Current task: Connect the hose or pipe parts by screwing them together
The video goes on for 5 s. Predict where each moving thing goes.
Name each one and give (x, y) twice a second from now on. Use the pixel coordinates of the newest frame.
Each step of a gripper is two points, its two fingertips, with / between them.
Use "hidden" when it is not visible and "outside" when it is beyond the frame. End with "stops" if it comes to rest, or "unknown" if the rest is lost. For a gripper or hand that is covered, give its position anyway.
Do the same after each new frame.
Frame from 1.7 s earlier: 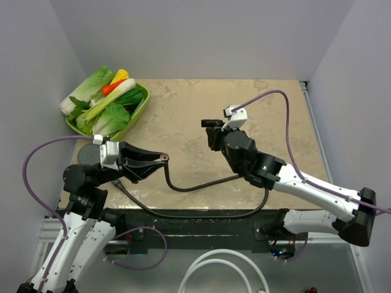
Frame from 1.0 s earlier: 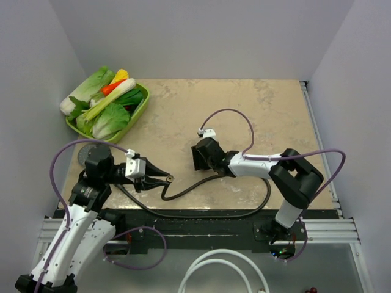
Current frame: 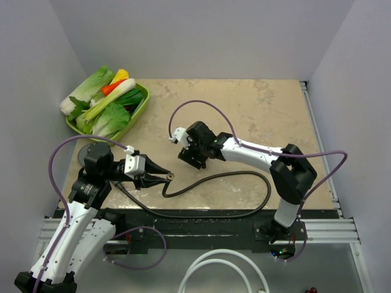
black angle valve fitting: (201, 160) (202, 158) (203, 157) (202, 154) (185, 106) (186, 135) (187, 151) (176, 159) (171, 163) stops
robot's left gripper: (171, 174)/(170, 180) (170, 175)/(170, 181) (170, 174)/(170, 180) (170, 174)/(169, 181) (169, 177)/(168, 183) (166, 170)/(166, 177) (169, 159)/(169, 166) (168, 161)/(168, 168) (168, 162)/(168, 169) stops
robot's right gripper: (193, 163)/(200, 147) (200, 163)/(204, 149) (201, 158)/(204, 150) (200, 150)/(201, 148) (182, 100)/(184, 94) (182, 133)/(180, 127) (180, 145)/(176, 141) (173, 156)/(169, 152) (168, 159)/(163, 156) stops

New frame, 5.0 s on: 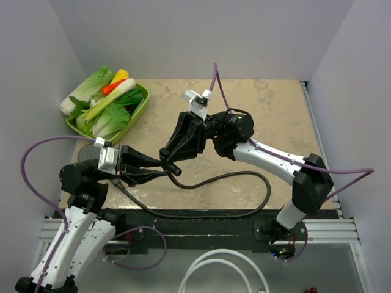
robot's right gripper: (165, 160)/(161, 156) (165, 162)/(161, 157) (163, 164)/(160, 160) (163, 164)/(161, 159) (164, 163)/(161, 157) (166, 155)/(166, 149) (167, 153)/(166, 148) (170, 156)/(169, 151) (166, 159)/(165, 154) stops

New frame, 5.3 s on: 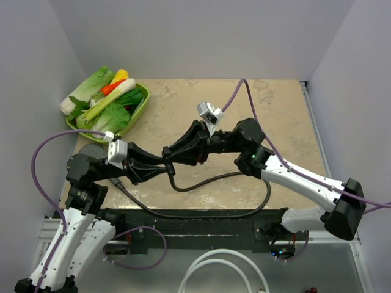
black angle valve fitting: (168, 161) (167, 159) (165, 158) (164, 157) (164, 156) (163, 154) (165, 154) (166, 154) (171, 162) (175, 172) (179, 167)
robot's left gripper: (168, 161)/(169, 168) (169, 161)/(169, 167) (169, 160)/(169, 166) (168, 159)/(169, 165) (168, 158)/(169, 164) (168, 157)/(169, 163) (169, 158)/(170, 163) (169, 159)/(170, 164) (168, 160)/(169, 164) (160, 145)/(160, 145) (148, 129)/(163, 148)
robot's right gripper: (165, 158)/(164, 153) (165, 156)/(165, 151) (164, 155)/(165, 150) (162, 154)/(164, 149) (162, 154)/(165, 149) (160, 153)/(163, 148) (162, 152)/(166, 149) (162, 152)/(168, 149) (168, 152)/(173, 151) (174, 174)/(179, 172) (188, 151)/(194, 149)

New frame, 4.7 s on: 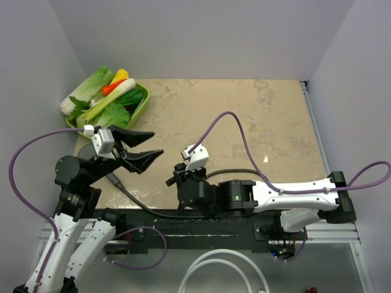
black angle valve fitting: (177, 176) (180, 160) (180, 150) (172, 152) (167, 153) stops
robot's left gripper: (154, 133)/(163, 149) (151, 133)/(165, 154) (168, 150)/(172, 174) (172, 151)/(172, 170) (173, 156)/(173, 165) (173, 152)/(173, 172) (174, 157)/(174, 167) (173, 156)/(173, 163) (172, 160)/(172, 162) stops
robot's right gripper: (177, 170)/(182, 168) (190, 143)/(196, 142) (181, 143)/(186, 141) (169, 147)/(174, 145) (166, 149)/(171, 146) (166, 149)/(171, 147) (168, 148)/(173, 145) (168, 146)/(173, 144) (167, 146)/(172, 143) (164, 149)/(173, 145) (161, 150)/(177, 144)

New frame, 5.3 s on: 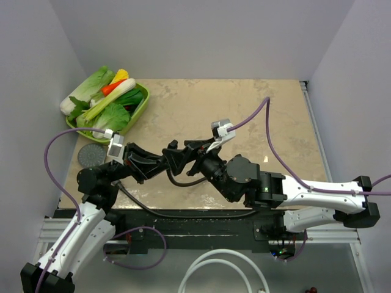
black angle valve fitting: (169, 153) (167, 154) (167, 153) (167, 153) (167, 153) (167, 153) hidden (167, 151) (167, 151) (167, 147) (165, 145)
robot's right gripper: (163, 149)/(184, 141) (184, 136)/(185, 135) (179, 150)/(179, 150) (159, 180)/(159, 180) (158, 170)/(158, 170) (153, 165)/(153, 165) (147, 156)/(147, 156) (149, 138)/(149, 138) (179, 140)/(195, 114) (152, 151)/(170, 125) (152, 145)/(162, 134)

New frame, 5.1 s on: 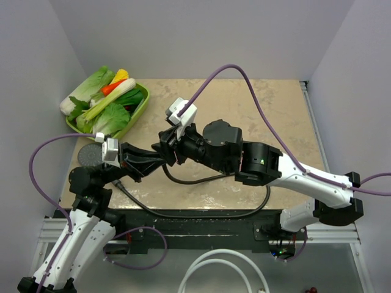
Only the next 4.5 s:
robot's left gripper: (167, 155)/(167, 157) (166, 154)/(167, 156) (165, 150)/(168, 161) (164, 146)/(168, 171) (166, 151)/(168, 165) (165, 151)/(167, 167) (166, 153)/(167, 166) (167, 154)/(168, 165) (166, 153)/(168, 167) (166, 156)/(167, 164)
robot's right gripper: (152, 144)/(162, 132) (155, 145)/(167, 132) (157, 141)/(162, 136) (156, 147)/(161, 141) (157, 148)/(161, 141) (156, 149)/(160, 143) stops

